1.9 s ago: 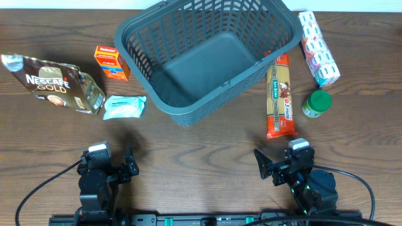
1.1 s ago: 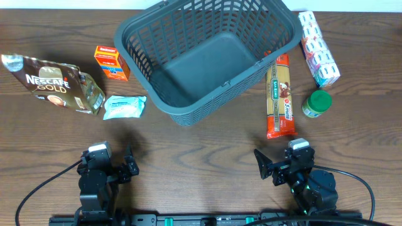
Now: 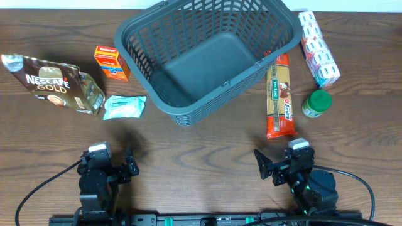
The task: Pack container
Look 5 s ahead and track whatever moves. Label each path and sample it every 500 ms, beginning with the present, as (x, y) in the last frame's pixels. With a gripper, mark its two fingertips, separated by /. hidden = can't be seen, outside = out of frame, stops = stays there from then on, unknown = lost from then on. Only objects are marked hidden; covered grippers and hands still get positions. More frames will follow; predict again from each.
grey plastic basket: (207, 56) (207, 56) (207, 56) (207, 56) (207, 56) (208, 57) (212, 58) (223, 61) (226, 62) (223, 62) (219, 61)
robot's right gripper: (260, 150)/(289, 142) (256, 150)/(282, 147) (250, 154)/(268, 153) (249, 138)/(273, 139) (262, 78)/(297, 77) (274, 34)/(278, 33) (278, 51)/(278, 51) (284, 74)/(284, 74) (229, 61)/(229, 61) (166, 74)/(166, 74) (151, 53)/(151, 53)

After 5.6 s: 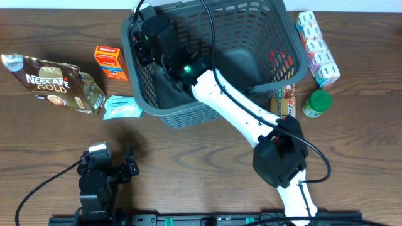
robot's right gripper: (139, 33)/(139, 33) (146, 39)/(146, 39) (241, 31)/(241, 31) (280, 52)/(280, 52) (271, 69)/(271, 69) (278, 87)/(278, 87) (276, 68)/(276, 68) (338, 44)/(338, 44) (366, 28)/(366, 28) (341, 25)/(342, 25) (313, 48)/(340, 47)

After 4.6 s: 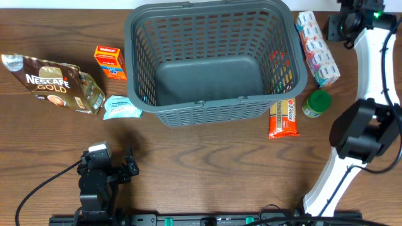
multipack of pocket tissues: (318, 49) (318, 49) (319, 49) (319, 48) (351, 19) (300, 14) (225, 17) (212, 40) (214, 69) stops
robot's right gripper: (327, 30)/(347, 30) (309, 52)/(335, 50) (310, 55)/(327, 54) (316, 54)/(322, 55) (347, 11)/(354, 12) outside (224, 24)/(227, 16) (236, 23)/outside (353, 9)/(398, 2) (316, 67)/(344, 72) (297, 93)/(324, 99)

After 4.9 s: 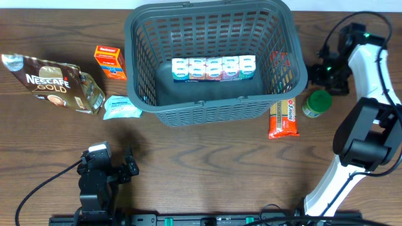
green-lidded jar: (317, 104) (315, 106) (315, 106) (315, 106) (315, 106) (326, 79) (340, 16) (262, 4) (186, 23) (172, 43) (170, 62)
robot's right gripper: (298, 89)/(325, 95) (299, 102)/(325, 109) (304, 104)/(327, 110) (303, 110)/(322, 115) (305, 109)/(321, 113) (315, 86)/(331, 90) (343, 6)/(363, 10) outside (177, 36)/(189, 26) (157, 58)/(173, 43) (179, 32)/(207, 12)

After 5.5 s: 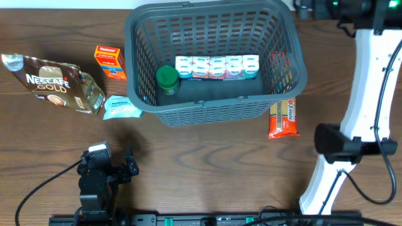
orange spaghetti packet: (283, 95) (283, 95) (283, 95) (283, 95) (283, 95) (282, 95) (282, 94) (309, 75) (336, 27) (297, 7) (253, 36)
robot's right gripper: (305, 6)/(344, 8) (301, 45)/(330, 51) (273, 56)/(298, 59) (268, 65)/(295, 67) (269, 67)/(295, 70) (273, 68)/(287, 69) (282, 68)/(285, 68) (321, 49)/(324, 50) outside outside (241, 11)/(241, 11)

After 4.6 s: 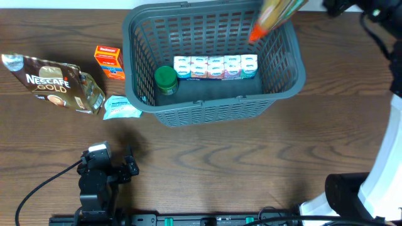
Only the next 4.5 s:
orange spaghetti packet: (286, 5) (245, 44) (232, 63) (219, 82) (214, 90) stops
robot's right gripper: outside (237, 17)/(237, 17) (218, 51)/(221, 38) (221, 46)/(234, 5) (284, 39)/(315, 12) (302, 93)/(344, 66) (297, 126)/(338, 108) (290, 148)/(329, 127) stops

